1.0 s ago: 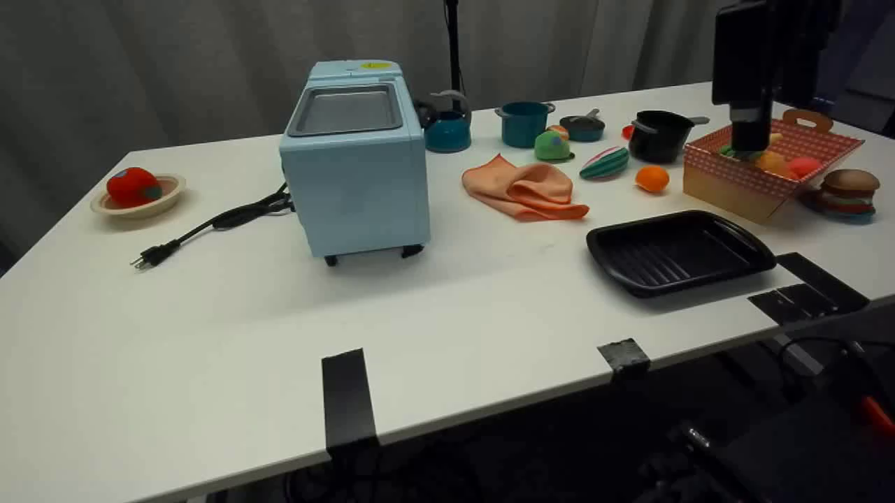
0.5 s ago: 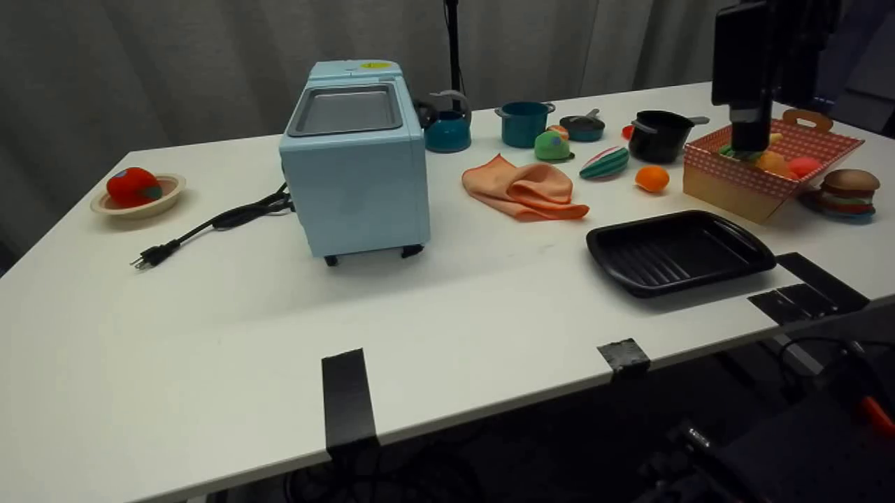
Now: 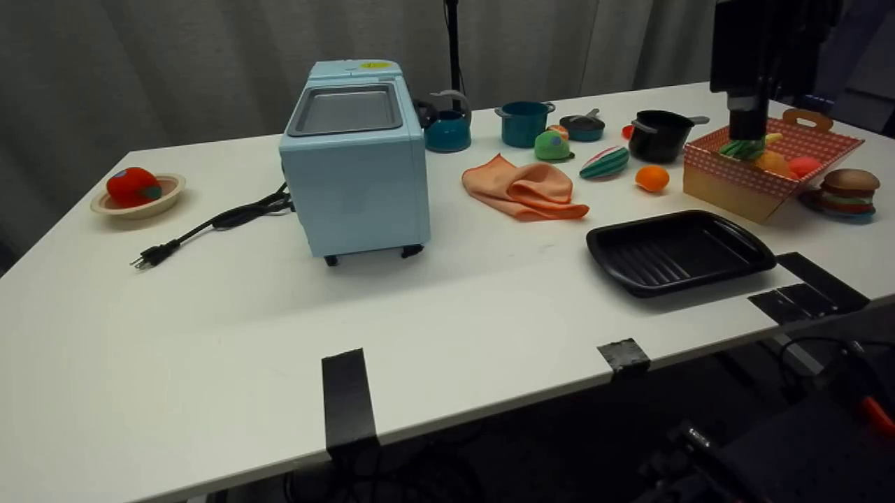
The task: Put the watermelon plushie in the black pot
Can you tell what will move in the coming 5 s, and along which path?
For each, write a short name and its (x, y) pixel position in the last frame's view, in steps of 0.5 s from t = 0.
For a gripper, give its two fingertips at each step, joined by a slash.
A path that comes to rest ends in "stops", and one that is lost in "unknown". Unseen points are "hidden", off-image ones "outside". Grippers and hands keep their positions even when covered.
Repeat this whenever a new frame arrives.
gripper: (799, 84)/(754, 124) (791, 23)/(732, 42) outside (696, 3)/(641, 6) (693, 6)/(635, 7) (663, 35)/(610, 34) (627, 86)/(579, 86) (616, 129)/(570, 130) (626, 152)/(581, 156) (627, 166)/(594, 169) (615, 159)/(607, 160)

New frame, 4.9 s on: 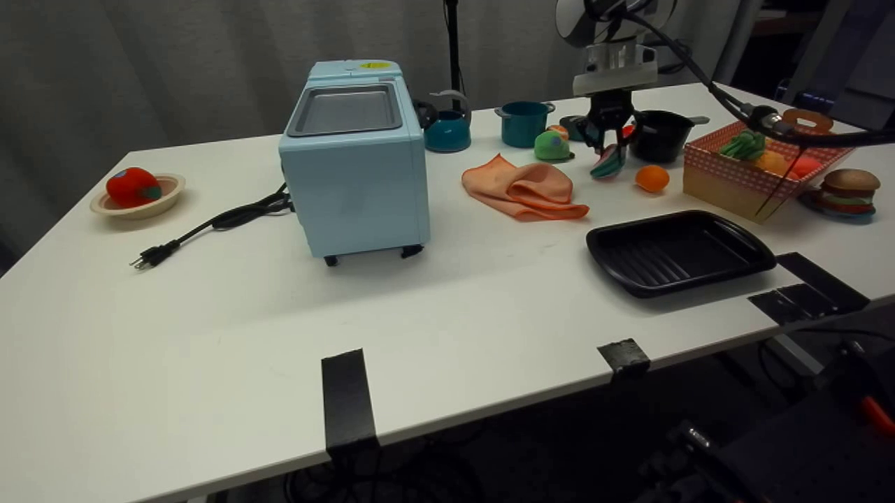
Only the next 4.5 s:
watermelon slice plushie: (608, 162) (607, 115) (631, 105) (657, 99) (680, 95) (690, 97) (680, 111) (675, 122) stops
gripper: (619, 165)/(604, 166) (614, 120)/(610, 120) (635, 70)/(629, 70) (663, 86)/(658, 85) (685, 101)/(680, 101) (696, 102)/(689, 101) (708, 94)/(677, 86) (714, 80)/(674, 69) (724, 64)/(683, 50) (738, 61)/(695, 46)

